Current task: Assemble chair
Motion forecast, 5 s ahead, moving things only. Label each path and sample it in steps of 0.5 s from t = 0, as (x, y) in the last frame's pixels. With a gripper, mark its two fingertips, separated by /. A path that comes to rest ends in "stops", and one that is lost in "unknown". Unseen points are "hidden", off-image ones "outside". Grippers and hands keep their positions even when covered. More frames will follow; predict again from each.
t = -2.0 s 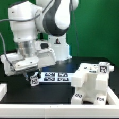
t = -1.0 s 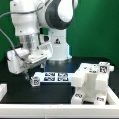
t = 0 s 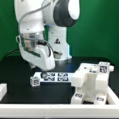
white cube nut with tags: (35, 81) (35, 81) (35, 81) (35, 81) (35, 81) (35, 81) (35, 81) (34, 81) (34, 81) (38, 80) (44, 83)
gripper: (35, 72)/(43, 77) (33, 74)/(49, 76) (30, 75)/(47, 74) (30, 76)/(47, 75) (29, 76)/(45, 76) (26, 76)/(42, 78) (28, 76)/(43, 79) (31, 77)/(38, 78) (33, 77)/(36, 77) (35, 75)/(38, 75) (29, 78)/(40, 75)

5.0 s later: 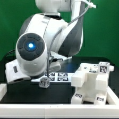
gripper: (29, 78)/(40, 75) (26, 79)/(41, 74) (31, 70)/(48, 68) (30, 70)/(47, 68) (33, 67)/(50, 66) (32, 74)/(49, 70) (34, 77)/(50, 72) (35, 77)/(48, 70) (35, 78)/(46, 70) (32, 79)/(41, 71) (32, 79)/(40, 72)

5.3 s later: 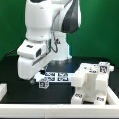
white cube nut with tags: (44, 83) (44, 83) (43, 84) (36, 82) (30, 81) (30, 81) (30, 81) (30, 81) (30, 81) (32, 77) (42, 68)
gripper: (34, 82)/(42, 74) (40, 88)/(48, 80) (40, 86)/(44, 82) (26, 82)/(33, 81) (27, 81)/(33, 82) (24, 80)/(37, 81) (21, 80)/(36, 81) (22, 79)/(37, 81) (23, 79)/(37, 81) (27, 79)/(33, 80) (41, 63)/(48, 63)

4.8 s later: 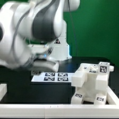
white cube nut with tags: (36, 70) (50, 65) (64, 61) (78, 56) (79, 58) (80, 61) (81, 62) (82, 64) (82, 64) (82, 64) (81, 64)
gripper: (33, 71)/(40, 71) (40, 65)/(47, 65) (62, 50)/(70, 50) (67, 57)/(75, 57) (73, 58)/(82, 58) (77, 61)/(86, 61) (78, 64)/(87, 64) (78, 65)/(86, 66) (73, 65)/(91, 66) (72, 63)/(92, 63) (70, 63)/(90, 64)

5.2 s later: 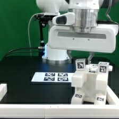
white cube nut with tags: (81, 65) (80, 65) (81, 65) (83, 66) (83, 66) (82, 65) (79, 63) (79, 63) (78, 63) (78, 63) (80, 64)
white chair assembly: (91, 84) (91, 84) (92, 84) (94, 85) (94, 84) (93, 83) (91, 79) (91, 79) (91, 79) (91, 79) (92, 82)
gripper: (75, 63)/(86, 64) (77, 63)/(85, 64) (80, 63)/(84, 65) (80, 63)/(85, 67) (80, 63)/(97, 66) (72, 64)/(92, 65) (70, 65)/(90, 64) (74, 68)/(95, 66) (73, 60)/(94, 59) (82, 59)/(103, 57) (83, 67)/(104, 66)

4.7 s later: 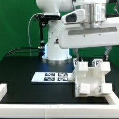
white cube nut with tags: (78, 63) (81, 64) (83, 66) stops
white chair assembly: (91, 79) (92, 83) (93, 84) stops
gripper: (82, 61)/(103, 60) (84, 71)/(105, 70) (85, 74)/(108, 74) (78, 65)/(100, 63) (75, 57)/(94, 55) (78, 59)/(90, 56) (76, 67)/(89, 63) (79, 66)/(86, 65) (78, 66)/(87, 65) (78, 66)/(87, 66) (78, 64)/(93, 62)

